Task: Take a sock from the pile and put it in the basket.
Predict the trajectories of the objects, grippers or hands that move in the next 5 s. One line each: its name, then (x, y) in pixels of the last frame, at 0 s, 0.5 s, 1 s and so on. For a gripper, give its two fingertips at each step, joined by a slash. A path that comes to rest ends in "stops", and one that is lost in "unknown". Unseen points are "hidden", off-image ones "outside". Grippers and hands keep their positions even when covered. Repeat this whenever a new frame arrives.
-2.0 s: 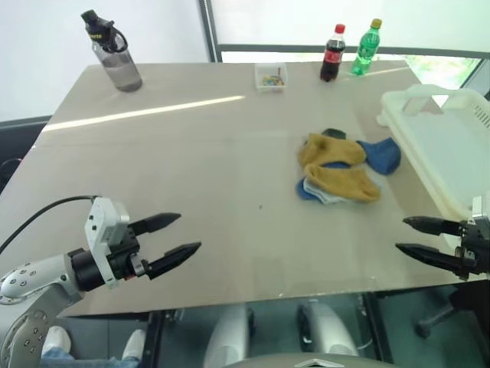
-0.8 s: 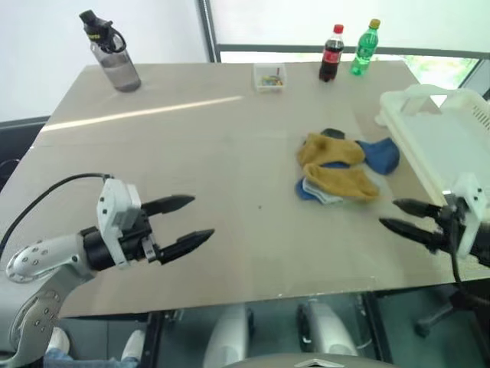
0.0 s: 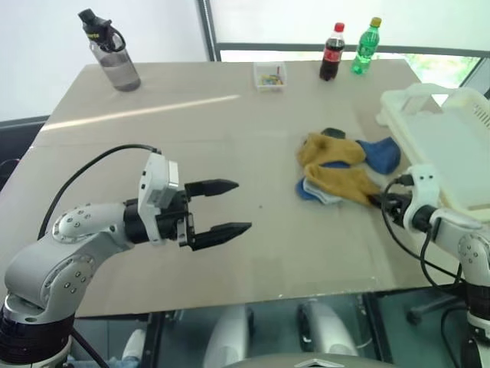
mustard yellow sock: (342, 183) (324, 181) (306, 176) (299, 184) (288, 204) (288, 217) (307, 216) (304, 216) (299, 215) stops
mustard yellow sock: (330, 150) (325, 149) (321, 147) (324, 141) stops
light grey sock: (342, 187) (328, 182) (314, 177) (316, 173) stops
blue sock: (322, 179) (309, 174) (302, 168) (305, 160) stops
left gripper: (239, 185)/(252, 224) (239, 186)/(251, 225) (241, 188)/(254, 228) (241, 189)/(254, 228) (241, 190)/(254, 228) (241, 191)/(253, 229) (241, 191)/(253, 230) (242, 191)/(254, 230) (243, 186)/(255, 225) (240, 168)/(256, 204) (229, 151)/(247, 181)
right gripper: (370, 197)/(367, 199) (352, 195)/(350, 196) (315, 193)/(313, 195) (315, 203)/(313, 205) (309, 226)/(306, 228) (315, 232)/(313, 234) (338, 206)/(336, 208) (336, 219)/(333, 222) (331, 211)/(327, 213) (352, 167)/(347, 172) (354, 150)/(349, 154)

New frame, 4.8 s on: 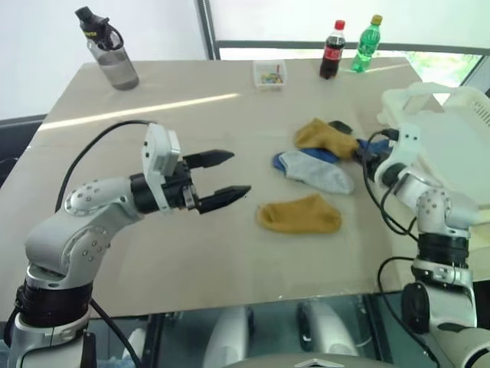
mustard yellow sock: (326, 139) (321, 138) (318, 137) (310, 144) (302, 163) (312, 178) (333, 168) (347, 140) (293, 168) (283, 173) (283, 173)
left gripper: (235, 154)/(251, 187) (219, 145)/(241, 173) (209, 141)/(234, 164) (208, 141)/(234, 165) (210, 142)/(235, 167) (223, 146)/(247, 172) (240, 151)/(262, 176) (240, 151)/(261, 178) (236, 150)/(257, 178) (239, 159)/(254, 177) (244, 170)/(251, 176)
right gripper: (356, 151)/(351, 155) (350, 148)/(346, 151) (345, 147)/(342, 151) (331, 156)/(329, 159) (325, 174)/(322, 176) (345, 186)/(343, 188) (366, 166)/(363, 168) (362, 130)/(359, 132) (288, 151)/(284, 154) (290, 160)/(285, 163) (310, 166)/(306, 169)

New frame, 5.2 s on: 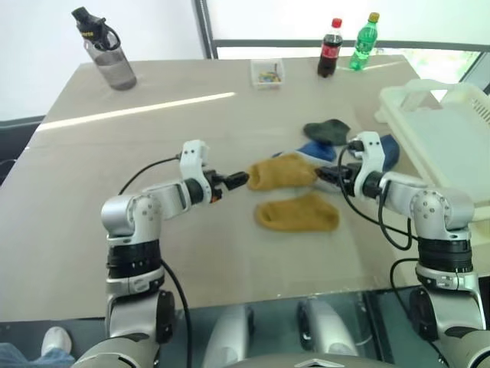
mustard yellow sock: (283, 173) (285, 173) (285, 173) (285, 173) (285, 173) (285, 173) (286, 172) (295, 174) (297, 189) (300, 204) (302, 212)
left gripper: (246, 174)/(250, 176) (266, 177)/(270, 179) (266, 177)/(270, 179) (265, 177)/(270, 179) (263, 177)/(268, 179) (256, 180)/(259, 182) (252, 182)/(254, 184) (262, 183)/(264, 184) (263, 195)/(264, 197) (263, 208)/(265, 209) (265, 217)/(266, 219)
right gripper: (318, 168)/(314, 171) (315, 166)/(311, 169) (315, 166)/(312, 169) (317, 169)/(314, 172) (318, 169)/(315, 171) (317, 167)/(315, 169) (318, 167)/(316, 168) (325, 167)/(322, 169) (329, 183)/(327, 185) (334, 198)/(332, 201) (340, 207)/(336, 210)

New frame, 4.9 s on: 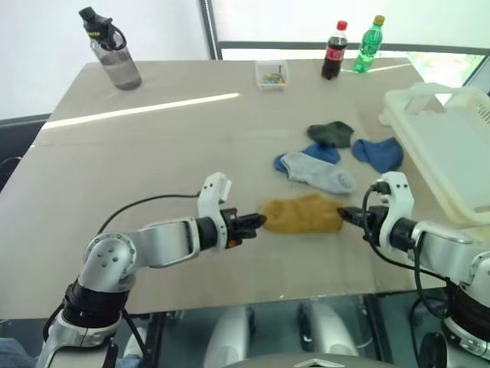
mustard yellow sock: (299, 215) (299, 215) (299, 215) (299, 215) (299, 215) (299, 215) (301, 215) (309, 214) (317, 213) (322, 212) (322, 215)
mustard yellow sock: (302, 212) (302, 213) (302, 213) (302, 213) (300, 213) (299, 212) (300, 212) (308, 211) (315, 209) (320, 208) (321, 211)
left gripper: (265, 218)/(266, 219) (265, 216)/(266, 218) (264, 215)/(266, 216) (263, 213)/(265, 214) (255, 217)/(258, 218) (270, 218)/(274, 220) (279, 213)/(282, 215) (288, 209)/(290, 211) (303, 203)/(305, 204) (320, 203)/(323, 205) (330, 211)/(332, 212)
right gripper: (339, 209)/(337, 210) (343, 203)/(330, 210) (346, 197)/(323, 211) (346, 201)/(319, 217) (342, 205)/(317, 219) (340, 205)/(316, 219) (338, 206)/(314, 218) (336, 200)/(316, 206) (332, 207)/(313, 216) (344, 190)/(319, 209) (367, 197)/(339, 205)

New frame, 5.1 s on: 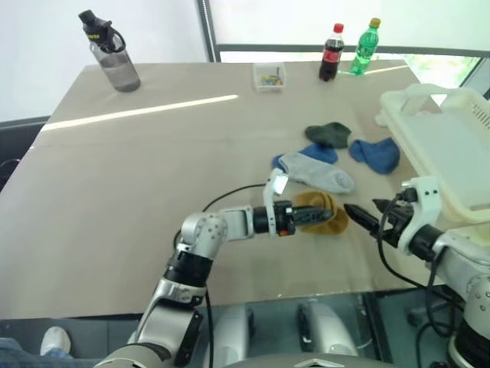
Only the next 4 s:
mustard yellow sock: (322, 215) (322, 216) (320, 217) (321, 217) (328, 208) (349, 177) (393, 133) (471, 139) (469, 159)
mustard yellow sock: (321, 212) (321, 213) (320, 214) (320, 215) (327, 206) (348, 175) (392, 131) (470, 136) (468, 156)
left gripper: (332, 212)/(334, 214) (332, 215)/(335, 216) (322, 218)/(325, 223) (285, 203)/(292, 216) (261, 166)/(268, 185) (257, 172)/(263, 192) (255, 175)/(260, 195) (257, 166)/(261, 187) (256, 171)/(260, 192)
right gripper: (372, 200)/(344, 205) (348, 201)/(322, 203) (342, 207)/(317, 212) (337, 211)/(315, 218) (333, 207)/(329, 209) (355, 176)/(351, 178) (400, 133)/(397, 135) (484, 141)/(481, 144) (478, 143)/(473, 153)

